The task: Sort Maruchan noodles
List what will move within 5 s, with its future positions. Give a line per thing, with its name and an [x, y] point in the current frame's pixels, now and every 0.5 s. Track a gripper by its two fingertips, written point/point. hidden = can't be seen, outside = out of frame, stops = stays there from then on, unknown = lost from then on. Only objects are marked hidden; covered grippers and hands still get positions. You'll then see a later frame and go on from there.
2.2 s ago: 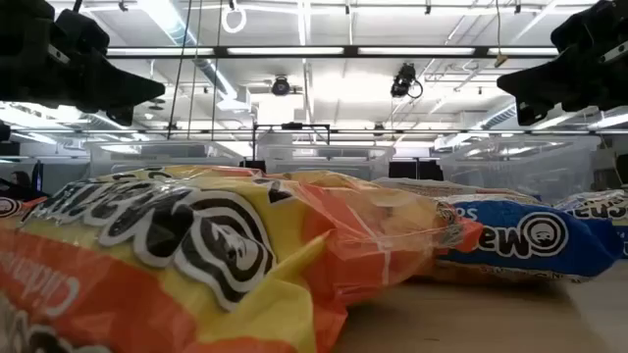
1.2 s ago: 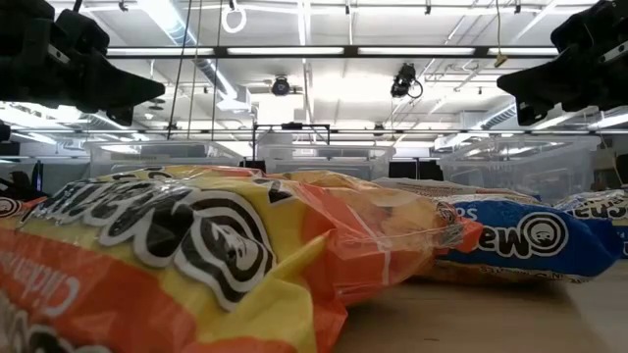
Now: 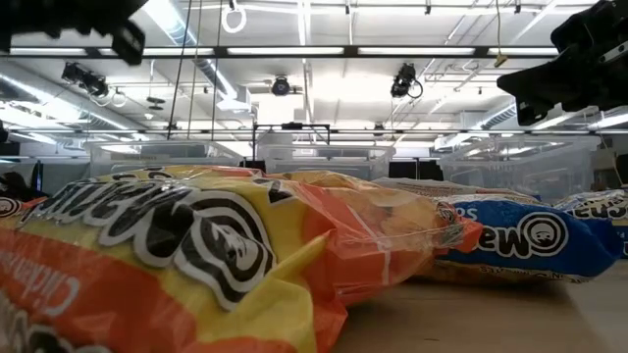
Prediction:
blue Maruchan ramen packet: [481, 238] [481, 238] [481, 238] [481, 238] [486, 237] [496, 234] [469, 210] [383, 67] [277, 53] [186, 87] [179, 141]
robot's left gripper: outside outside [305, 46]/[315, 13] [272, 116]/[297, 85] [299, 223]/[345, 196] [310, 253]/[352, 229] [337, 193]/[338, 192] outside [239, 13]/[240, 13] [173, 61]/[174, 61] [183, 134]/[184, 134]
robot's right gripper: [498, 84]/[497, 85] [498, 84]/[497, 85] [495, 71]/[494, 72] [484, 58]/[484, 60] [484, 60]/[484, 62] [484, 63]/[484, 65] [483, 63]/[483, 65] [483, 64]/[483, 66] [484, 66]/[483, 68] [480, 83]/[479, 85] [478, 86]/[478, 88]

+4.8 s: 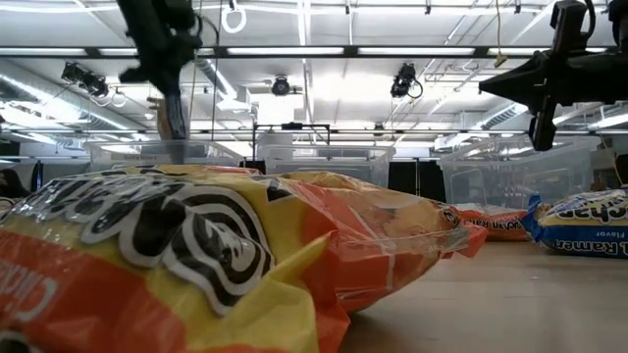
blue Maruchan ramen packet: [173, 126] [188, 163] hidden hidden hidden hidden hidden hidden hidden hidden hidden
robot's left gripper: [177, 106]/[177, 106] [197, 154]/[197, 154] [220, 159]/[221, 159] [199, 162]/[199, 162] [153, 155]/[153, 155] [148, 158]/[148, 158] [135, 155]/[135, 155] [135, 147]/[135, 147] [126, 159]/[126, 159] [119, 159]/[119, 159] [114, 162]/[118, 166]
robot's right gripper: [478, 87]/[478, 89] [477, 90]/[477, 92] [478, 93]/[478, 95] [478, 93]/[478, 95] [478, 94]/[478, 95] [478, 94]/[478, 96] [477, 92]/[477, 94] [481, 81]/[480, 83] [484, 76]/[483, 79] stops

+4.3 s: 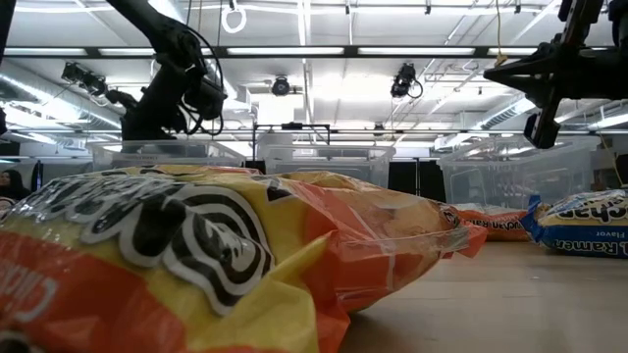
blue Maruchan ramen packet: hidden hidden hidden hidden hidden hidden hidden hidden hidden [230, 155] [202, 106]
robot's left gripper: [122, 153]/[123, 153] [117, 162]/[118, 164] [106, 159]/[112, 166] [129, 137]/[139, 143] [233, 65]/[242, 57] [248, 129]/[251, 122] [227, 194]/[226, 206] [214, 212]/[214, 225] [213, 223]/[212, 232] [230, 155]/[230, 155] [203, 61]/[203, 61]
robot's right gripper: [484, 76]/[483, 78] [485, 73]/[485, 76] [486, 73]/[485, 76] [486, 75]/[485, 77] [486, 83]/[485, 85] [487, 79]/[484, 93] [480, 89]/[479, 102] [477, 96]/[478, 108] stops

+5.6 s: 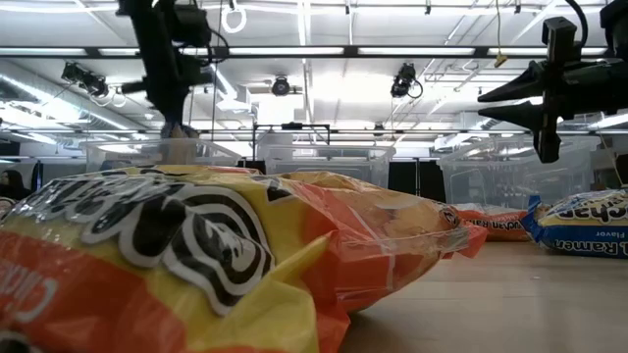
robot's left gripper: [178, 128]/[178, 128] [151, 157]/[152, 157] [138, 157]/[143, 158] [130, 155]/[135, 157] [121, 155]/[124, 156] [163, 128]/[166, 128] [236, 88]/[238, 86] [241, 67]/[243, 65] [241, 62]/[242, 60] [242, 62]/[243, 60] [271, 21]/[272, 18]
robot's right gripper: [477, 103]/[478, 114] [477, 103]/[478, 114] [477, 103]/[478, 114] [477, 103]/[478, 114] [477, 102]/[478, 114] [477, 102]/[478, 114] [455, 87]/[456, 95] [454, 136]/[450, 133] [478, 205]/[467, 197] [467, 220]/[459, 213] [461, 219]/[461, 218]

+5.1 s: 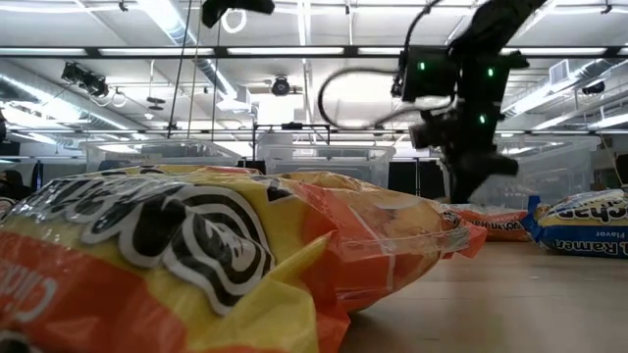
blue Maruchan ramen packet: hidden hidden [409, 133] [398, 110] [390, 109] [318, 94] [230, 97] [189, 157] hidden hidden hidden
clear plastic bin: [161, 180] [161, 180] [161, 180] [161, 180] [161, 180] [161, 180] [160, 180] [157, 180] [151, 180] stops
robot's left gripper: [272, 12]/[273, 9] outside [366, 22]/[370, 4] [382, 77]/[389, 63] [383, 80]/[384, 77] [319, 50]/[319, 50] [197, 67]/[198, 67] [179, 140]/[179, 139] [173, 155]/[174, 155] [165, 169]/[166, 169] [165, 175]/[177, 170]
robot's right gripper: [454, 206]/[454, 206] [421, 121]/[421, 121] [413, 81]/[413, 81] [400, 55]/[400, 56] [398, 55]/[398, 63] outside/[392, 22] outside/[417, 5] outside/[418, 9] outside/[419, 5] outside/[418, 11] outside/[417, 11]

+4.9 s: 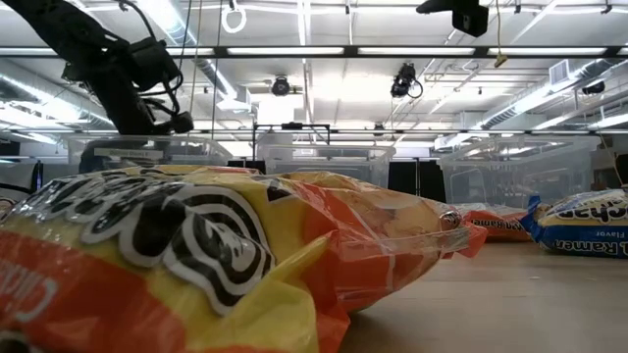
robot's left gripper: [160, 174]/[169, 171] [186, 186]/[198, 180] [192, 186]/[207, 179] [204, 181]/[204, 180] [221, 141]/[221, 141] [176, 135]/[176, 135] [142, 150]/[142, 150] [119, 174]/[119, 174] [121, 165]/[124, 166] [185, 153]/[188, 152] [183, 182]/[203, 174]
robot's right gripper: outside/[417, 11] outside/[418, 11] outside/[418, 11] outside/[418, 11] outside/[418, 11] outside/[420, 25] [403, 23]/[409, 48] [394, 35]/[402, 59] [389, 38]/[398, 62] stops

